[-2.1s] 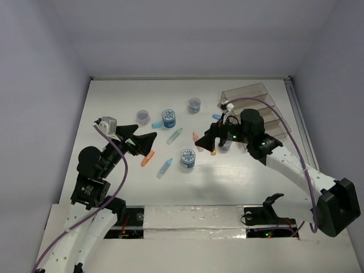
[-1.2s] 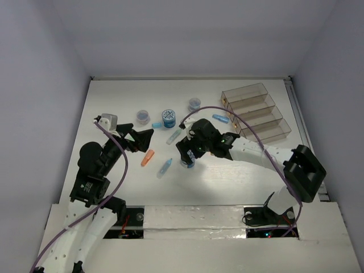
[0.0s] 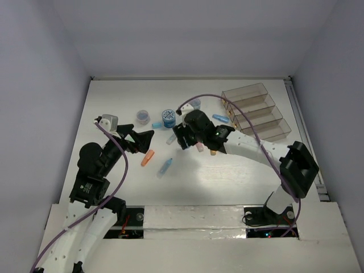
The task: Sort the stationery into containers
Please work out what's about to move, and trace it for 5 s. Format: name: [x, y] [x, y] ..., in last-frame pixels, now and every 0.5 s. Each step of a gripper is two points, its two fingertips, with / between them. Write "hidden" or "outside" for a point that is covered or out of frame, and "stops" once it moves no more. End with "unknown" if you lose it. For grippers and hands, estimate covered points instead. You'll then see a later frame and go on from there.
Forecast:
blue jar with patterned lid: [184, 142] [226, 97] [235, 88] [236, 91] [235, 95] stops
blue jar with patterned lid: [169, 118] [169, 118] [169, 118] [169, 118] [169, 118] [169, 118] [169, 118] [169, 118] [169, 118] [169, 117] [201, 106]
robot's right gripper: [180, 140]/[191, 132] [224, 88]/[238, 88] [229, 84]/[242, 85] [231, 86]/[244, 87] [230, 90]/[242, 90] [226, 90]/[243, 90] [186, 96]/[202, 90] [165, 117]/[179, 108] [164, 120]/[177, 113] [164, 120]/[175, 115] [174, 102]/[186, 97]

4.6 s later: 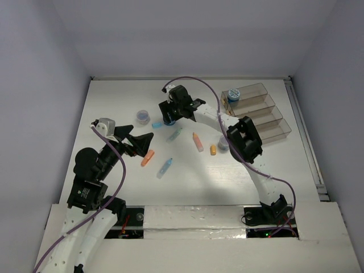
blue jar with patterned lid: [169, 117] [209, 104] [249, 91] [254, 88] [252, 90] [251, 92] hidden [252, 92] stops
robot's left gripper: [133, 125]/[153, 132] [135, 124]/[154, 132] [135, 125]/[154, 132] [135, 125]/[154, 132] [134, 124]/[153, 131] [134, 124]/[153, 129] [144, 126]/[157, 129] [160, 129]/[170, 130] [167, 130]/[176, 133] [169, 136]/[178, 140] [171, 136]/[179, 139]
robot's right gripper: [164, 120]/[174, 114] [187, 90]/[199, 86] [255, 83]/[267, 87] [250, 83]/[262, 87] [248, 86]/[262, 90] [247, 79]/[263, 84] [208, 104]/[219, 104] [211, 125]/[218, 124] [213, 130]/[221, 128] stops

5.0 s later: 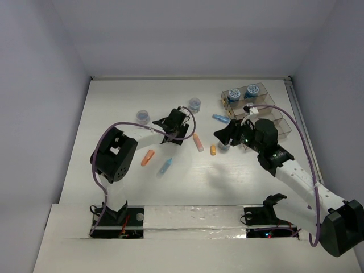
green highlighter: hidden hidden hidden [153, 98] [144, 105] [146, 112] [149, 114] stops
green highlighter cap: hidden hidden hidden [131, 142] [131, 142] hidden hidden hidden hidden [179, 157] hidden
robot's left gripper: [171, 136]/[179, 139] [174, 138]/[179, 140] [174, 135]/[177, 136] [150, 105]/[154, 105] [144, 114]/[148, 115] [148, 120]/[152, 121] stops
robot's right gripper: [213, 133]/[220, 131] [213, 133]/[220, 131] [212, 133]/[221, 131] [192, 145]/[200, 142] [141, 143]/[149, 138] [128, 141]/[138, 134] [129, 144]/[136, 138] [132, 143]/[135, 140] [149, 143]/[152, 139] [188, 170]/[192, 167] [189, 172]/[193, 168]

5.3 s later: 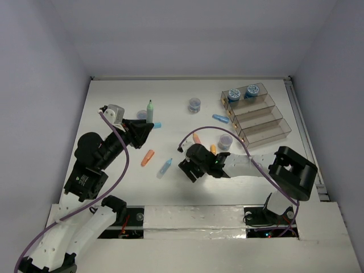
green highlighter: [150, 115] [150, 115] [150, 115] [150, 115] [150, 115] [150, 115] [150, 115] [158, 121] [167, 128] [176, 135] [180, 137]
green highlighter cap: hidden hidden [191, 168] [191, 168] [191, 168] [191, 168] [191, 168] hidden hidden [184, 116] [185, 116]
robot's left gripper: [149, 121]/[152, 122] [149, 121]/[153, 122] [149, 121]/[153, 122] [149, 121]/[153, 122] [149, 121]/[153, 122] [149, 121]/[153, 123] [149, 121]/[153, 123] [157, 126]/[160, 128] [174, 140]/[175, 141] [179, 143]/[180, 144] [180, 142]/[180, 143]
robot's right gripper: [188, 174]/[197, 165] [191, 170]/[198, 164] [195, 166]/[202, 161] [198, 165]/[206, 160] [184, 162]/[196, 156] [185, 165]/[195, 160] [188, 164]/[192, 162] [188, 141]/[192, 140] [193, 117]/[196, 117] [184, 108]/[186, 107] [182, 107]/[183, 105]

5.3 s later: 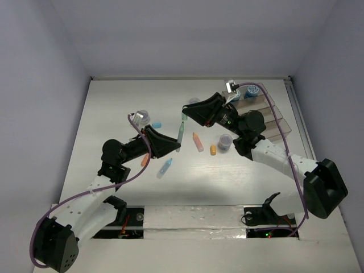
green highlighter: [180, 137] [180, 136] [180, 135] [178, 133] [178, 133] [179, 135] [179, 136] [177, 132] [181, 125] [218, 113] [250, 104]
green highlighter cap: [185, 115] [183, 116] [182, 117] [179, 117] [179, 117] [180, 120] [184, 122] [184, 118] [187, 113] [224, 105] [259, 99]
robot's left gripper: [179, 141]/[180, 143] [179, 141]/[180, 142] [179, 139]/[179, 140] [178, 136]/[178, 138] [177, 136]/[177, 138] [179, 136]/[180, 138] [177, 139]/[177, 141] [175, 134]/[175, 136] [160, 123]/[168, 136] [149, 130]/[163, 139] [147, 136]/[163, 144]
robot's right gripper: [183, 107]/[183, 105] [180, 110]/[180, 108] [180, 112]/[180, 110] [177, 114]/[176, 112] [178, 115]/[177, 112] [177, 115]/[177, 113] [183, 122]/[183, 120] [184, 120]/[184, 118] [176, 114]/[177, 114] [238, 85]/[240, 87] [264, 97]/[266, 100]

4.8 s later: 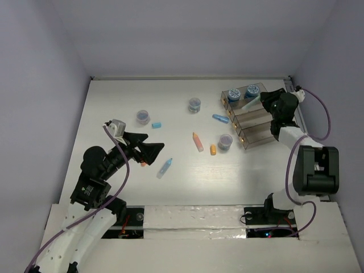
green highlighter: [251, 104] [250, 105] [247, 107] [243, 109] hidden [243, 109] stops
green highlighter cap: [260, 98] [258, 100] [256, 102] [250, 106] hidden [250, 107] stops
orange-pink uncapped highlighter: [198, 142] [198, 142] [198, 142] [198, 142] [198, 142] [198, 141] [197, 139] [194, 135] [173, 125] [156, 134] [154, 135]
robot's left gripper: [148, 134]/[164, 143] [147, 136]/[163, 144] [147, 136]/[163, 143] [147, 136]/[164, 143] [147, 135]/[164, 141] [147, 136]/[164, 139] [146, 135]/[164, 139] [149, 136]/[166, 140] [152, 136]/[167, 140] [156, 136]/[163, 138] [156, 137]/[160, 138]
robot's right gripper: [262, 93]/[264, 96] [262, 95]/[264, 98] [259, 96]/[261, 101] [256, 85]/[262, 92] [204, 116]/[210, 116] [187, 138]/[197, 134] [191, 139]/[201, 136] [193, 135]/[195, 134] [169, 120]/[171, 119] [153, 129]/[154, 128] [152, 128]/[154, 128]

